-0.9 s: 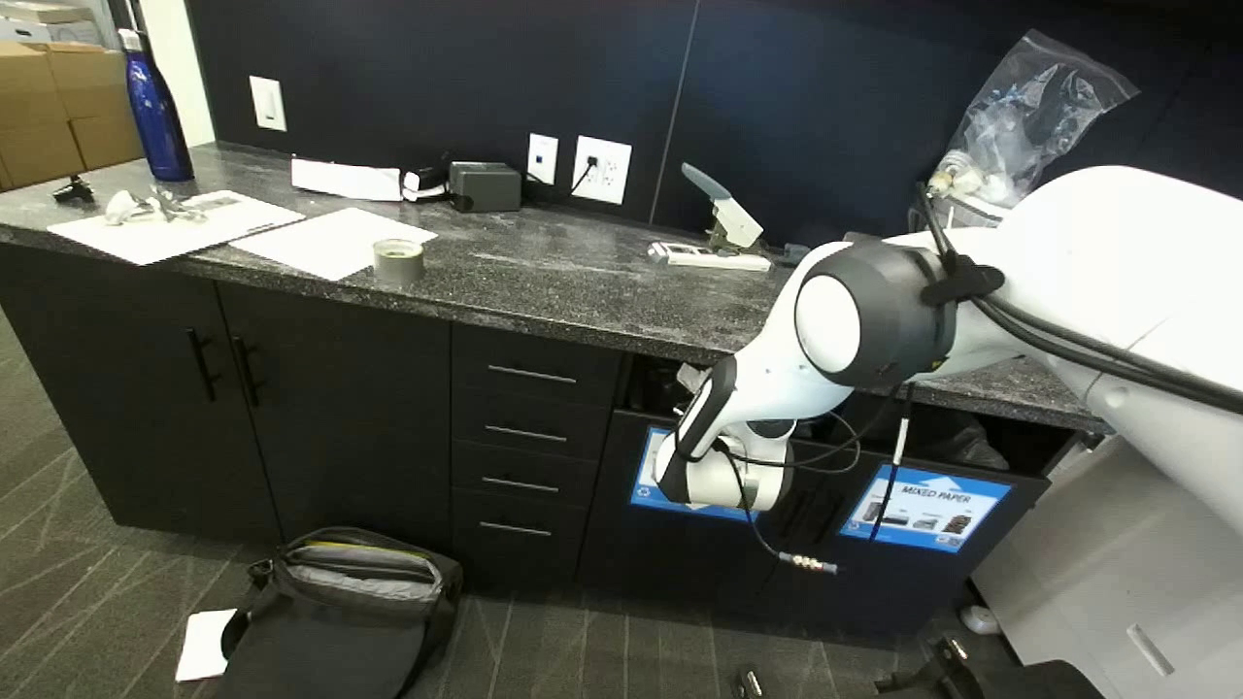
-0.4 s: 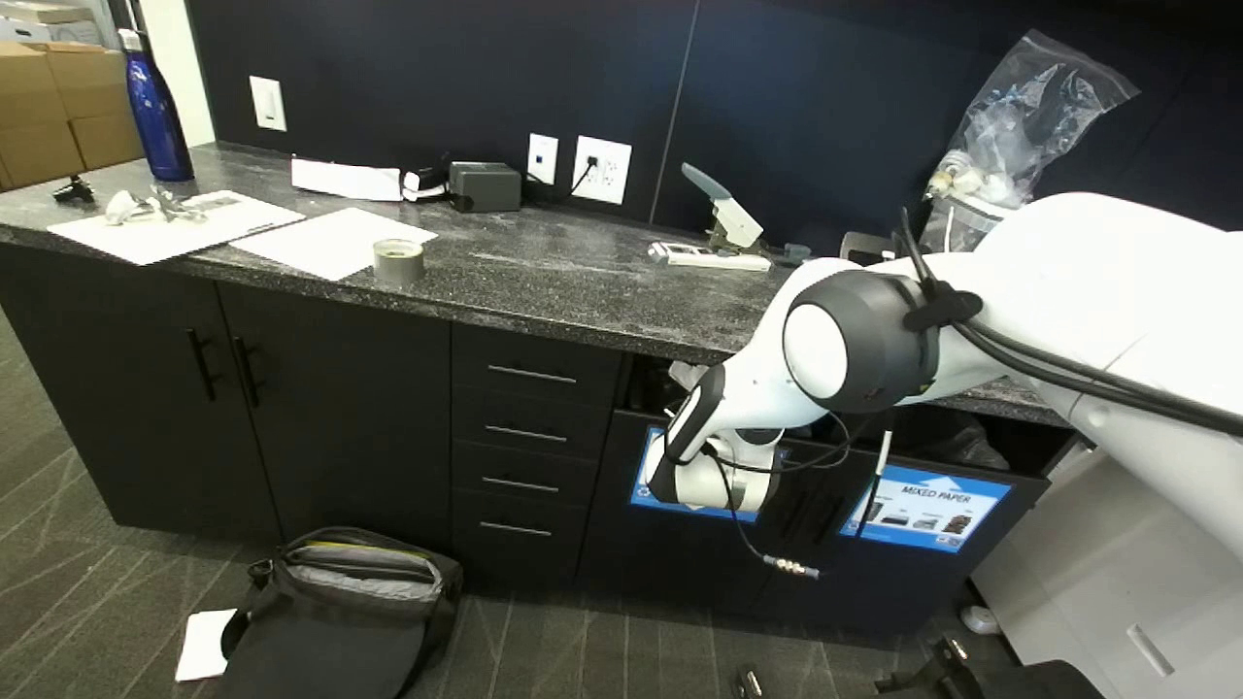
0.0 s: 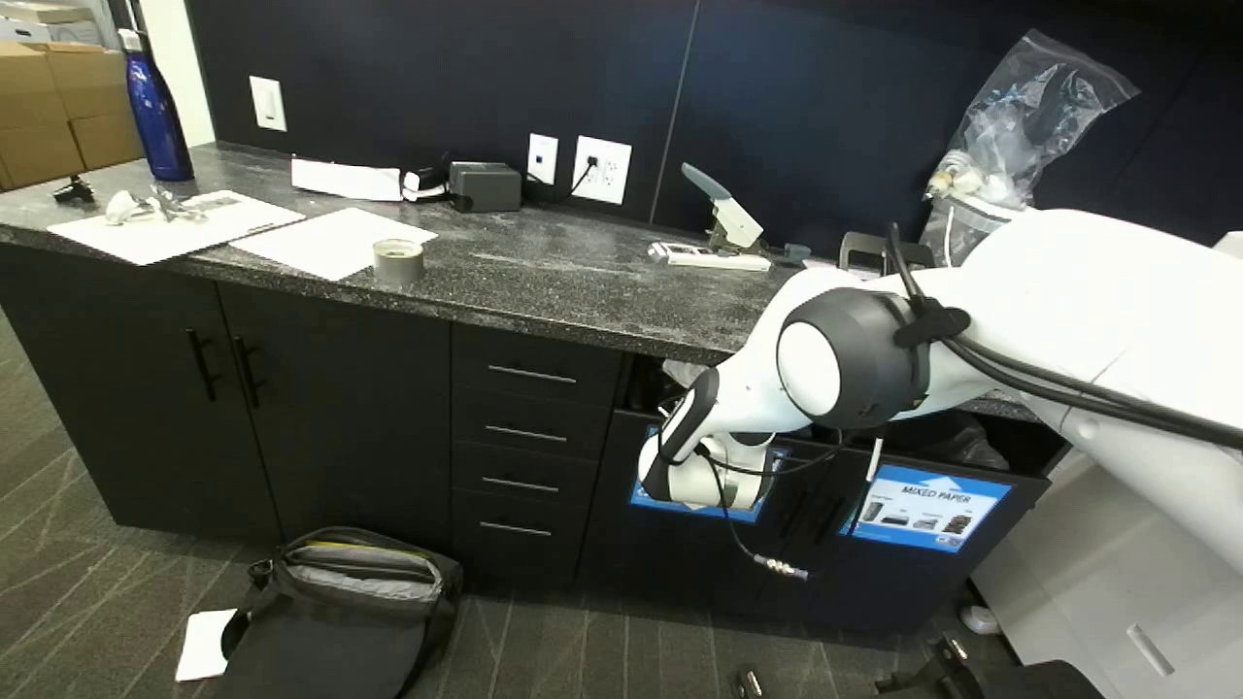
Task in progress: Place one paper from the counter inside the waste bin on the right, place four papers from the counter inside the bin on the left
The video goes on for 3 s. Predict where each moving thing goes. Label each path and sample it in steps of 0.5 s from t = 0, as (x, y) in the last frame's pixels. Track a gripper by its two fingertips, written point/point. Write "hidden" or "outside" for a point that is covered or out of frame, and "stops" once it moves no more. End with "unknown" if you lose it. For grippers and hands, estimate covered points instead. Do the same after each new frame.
gripper: (699, 400)/(694, 400) (711, 392)/(683, 393) (720, 397)/(678, 402) (722, 409)/(679, 418) (754, 413)/(711, 426) (833, 391)/(787, 411) (888, 363)/(834, 385)

